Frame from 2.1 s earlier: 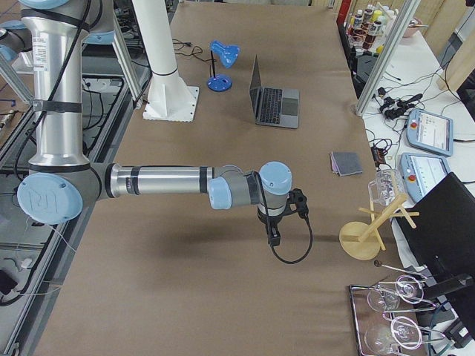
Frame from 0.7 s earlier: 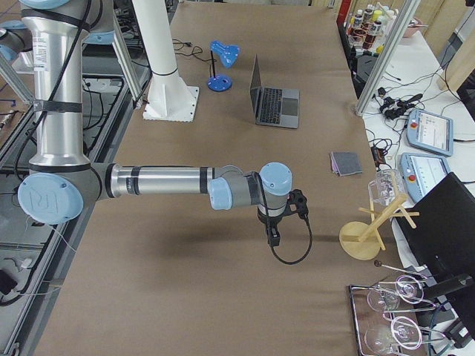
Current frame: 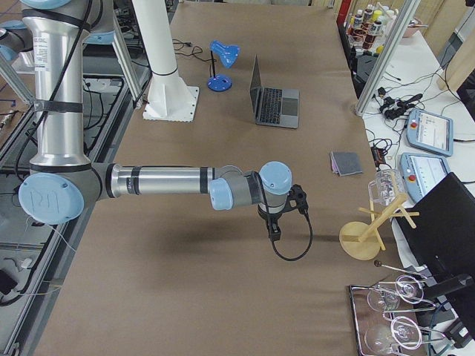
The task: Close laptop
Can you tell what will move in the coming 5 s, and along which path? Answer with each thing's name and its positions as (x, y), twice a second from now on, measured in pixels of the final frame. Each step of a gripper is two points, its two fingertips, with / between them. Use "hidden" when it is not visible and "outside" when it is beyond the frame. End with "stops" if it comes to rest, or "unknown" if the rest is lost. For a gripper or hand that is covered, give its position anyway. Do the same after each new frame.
left gripper: (274, 241)/(274, 239) (273, 229)/(273, 227) (261, 182)/(261, 181) (250, 139)/(250, 138) (246, 123)/(246, 122) (242, 108)/(242, 106) (240, 94)/(240, 93) (244, 94)/(244, 93) (249, 94)/(249, 93) (257, 96)/(257, 94) (269, 99)/(269, 98)
right gripper: outside outside outside (267, 22)/(267, 21) (260, 32)/(260, 31) (252, 41)/(252, 40) (246, 50)/(246, 49) (247, 52)/(247, 51) (253, 54)/(253, 53) (262, 57)/(262, 56) (275, 61)/(275, 60)

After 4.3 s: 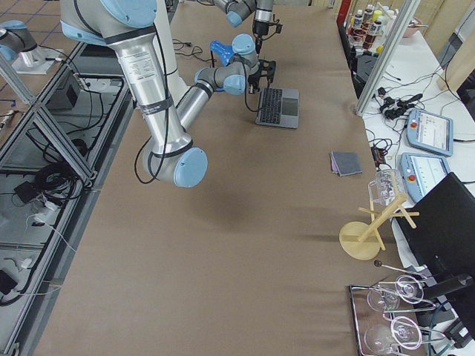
left gripper: (252, 94)/(252, 93) (265, 98)/(265, 97) (277, 102)/(277, 100) (287, 106)/(287, 104) (294, 110)/(294, 108) (301, 113)/(301, 112) (303, 133)/(303, 132) (298, 173)/(298, 171) (291, 211)/(291, 209) (286, 236)/(286, 233) (285, 235)/(285, 233)
right gripper: (257, 56)/(257, 54) (270, 60)/(270, 58) (283, 64)/(283, 62) (292, 67)/(292, 66) (295, 70)/(295, 68) (299, 72)/(299, 71) (297, 59)/(297, 57) (292, 35)/(292, 33) outside outside outside

